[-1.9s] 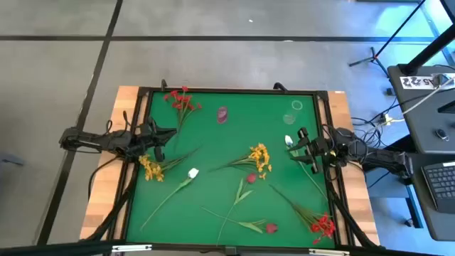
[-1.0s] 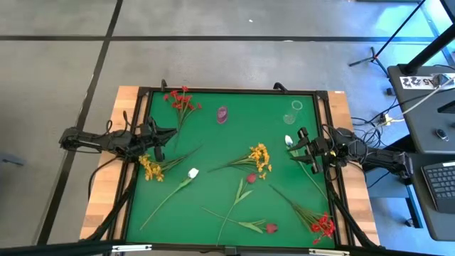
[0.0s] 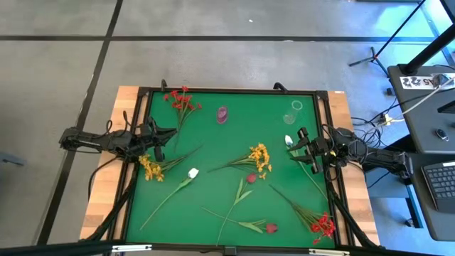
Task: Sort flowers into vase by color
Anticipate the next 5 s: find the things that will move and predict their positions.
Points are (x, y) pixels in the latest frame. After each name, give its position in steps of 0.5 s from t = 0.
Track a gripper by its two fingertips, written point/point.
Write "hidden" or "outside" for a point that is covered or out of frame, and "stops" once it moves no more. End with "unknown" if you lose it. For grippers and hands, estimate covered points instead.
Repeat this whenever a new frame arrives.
robot's right gripper: (290, 159)/(287, 152) (290, 159)/(287, 152) (290, 159)/(287, 152) (290, 159)/(287, 152) (290, 159)/(287, 152) (294, 145)/(293, 137) (298, 135)/(297, 128) (306, 130)/(305, 123) (299, 131)/(299, 125) (302, 134)/(303, 129) (302, 154)/(306, 151)

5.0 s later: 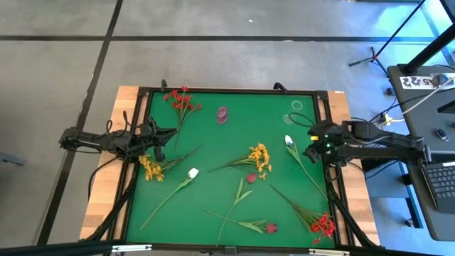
white tulip: (301, 161) (301, 161) (301, 161) (301, 161) (301, 161) (301, 161) (301, 161) (300, 162) (287, 157) (274, 149) (271, 138)
robot's right gripper: (302, 154)/(306, 151) (299, 149)/(304, 146) (294, 157)/(298, 154) (295, 163)/(298, 161) (295, 163)/(300, 159) (297, 165)/(302, 162) (300, 166)/(302, 164) (299, 165)/(300, 164) (283, 161)/(283, 161) (273, 154)/(273, 153) (271, 142)/(271, 141)

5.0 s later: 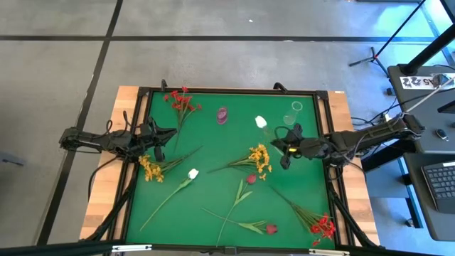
white tulip: (271, 138) (291, 112) (299, 103) (303, 89) (302, 80) (300, 81) (300, 84) (299, 88) (299, 91) (290, 99) (291, 100)
robot's right gripper: (271, 142)/(271, 141) (289, 116)/(289, 116) (297, 105)/(297, 105) (299, 93)/(299, 93) (300, 83)/(300, 83) (291, 86)/(291, 86) (292, 88)/(292, 88) (298, 92)/(299, 91) (297, 95)/(299, 94) (298, 98)/(306, 92) (307, 106)/(312, 99)

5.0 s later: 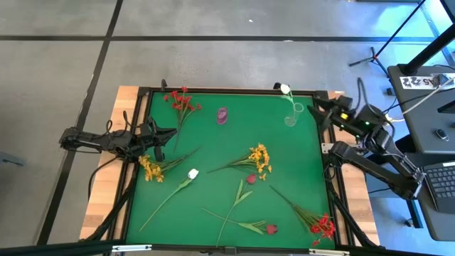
robot's left gripper: (177, 130)/(177, 132) (177, 130)/(177, 132) (177, 130)/(177, 132) (177, 130)/(177, 132) (176, 130)/(177, 131) (170, 127)/(171, 129) (184, 131)/(184, 133) (207, 149)/(207, 151) (223, 153)/(223, 160) (229, 154)/(230, 161) (231, 160)/(232, 167)
robot's right gripper: (307, 106)/(312, 99) (326, 122)/(323, 112) (328, 125)/(324, 114) (331, 128)/(327, 115) (316, 124)/(313, 113) (305, 118)/(304, 107) (274, 136)/(273, 123) (274, 155)/(274, 142) (276, 162)/(275, 149) stops

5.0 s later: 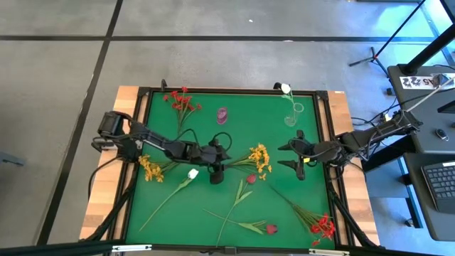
yellow flower bunch: (248, 161) (248, 161) (249, 161) (249, 158) (252, 148) (255, 134) (257, 122) (255, 117) (259, 128) (262, 129) (264, 131)
robot's left gripper: (231, 160)/(232, 167) (230, 161)/(231, 168) (228, 162)/(229, 169) (228, 163)/(229, 164) (234, 156)/(234, 156) (234, 141)/(234, 141) (234, 132)/(234, 133) (233, 139)/(233, 139) (238, 147)/(238, 147) (240, 147)/(240, 148) (241, 149)/(241, 150)
robot's right gripper: (278, 162)/(278, 150) (277, 161)/(278, 149) (278, 161)/(278, 149) (277, 161)/(278, 149) (277, 160)/(278, 147) (278, 167)/(275, 154) (271, 159)/(271, 145) (265, 149)/(267, 134) (255, 145)/(255, 131) (256, 145)/(256, 131) (257, 139)/(257, 134)

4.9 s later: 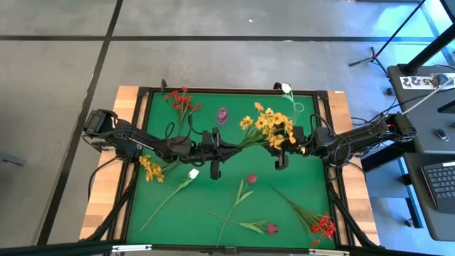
yellow flower bunch: (264, 130) (267, 136) (267, 134) (286, 120) (306, 106) (315, 100) (313, 99) (308, 99) (304, 100) (300, 100) (300, 100)
robot's left gripper: (241, 149)/(241, 149) (241, 150)/(241, 155) (232, 146)/(232, 156) (223, 145)/(224, 154) stops
robot's right gripper: (257, 140)/(257, 133) (257, 138)/(257, 137) (260, 134)/(260, 133) (281, 118)/(281, 117) (305, 99)/(306, 98) (314, 95)/(314, 94) (312, 97)/(313, 97) (310, 97)/(310, 97) (306, 101)/(312, 98) (304, 105)/(315, 99) (307, 116)/(313, 106)

